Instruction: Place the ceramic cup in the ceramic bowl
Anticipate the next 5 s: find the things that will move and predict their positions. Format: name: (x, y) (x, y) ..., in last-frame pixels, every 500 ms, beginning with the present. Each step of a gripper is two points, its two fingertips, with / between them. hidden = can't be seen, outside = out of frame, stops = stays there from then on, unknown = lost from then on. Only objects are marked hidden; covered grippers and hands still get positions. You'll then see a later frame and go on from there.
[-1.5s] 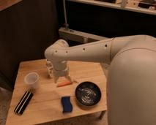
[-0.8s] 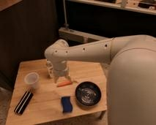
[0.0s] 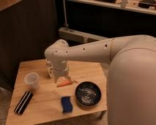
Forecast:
white cup: (32, 81) (32, 81) (32, 81) (32, 81) (32, 81) (32, 81) (32, 81) (33, 81) (40, 82) (55, 84) (72, 88)
robot's right gripper: (55, 81)/(70, 80) (55, 81)/(70, 80) (50, 78)/(65, 76) (41, 75)/(56, 73) (36, 75)/(50, 72) (33, 76)/(47, 73) (32, 79)/(45, 75) (35, 80)/(39, 79) (44, 79)/(45, 79) (59, 82)/(61, 81) (78, 88)/(79, 88)

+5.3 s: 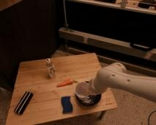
white cup: (82, 90) (103, 93) (107, 88) (111, 84) (92, 80) (78, 80) (84, 86) (85, 88) (86, 88) (87, 87) (88, 88)
black ceramic bowl: (88, 94) (88, 94) (88, 94) (88, 94) (88, 94) (86, 91) stops
robot's right gripper: (88, 91)/(89, 91) (109, 95)/(111, 96) (123, 92)/(124, 93) (112, 85)/(113, 85) (93, 79)/(94, 79) (83, 80)/(84, 80) (90, 86)/(91, 87) (91, 90)/(92, 90) (89, 86)/(90, 87) (92, 88)/(94, 89) (89, 87)/(99, 92)

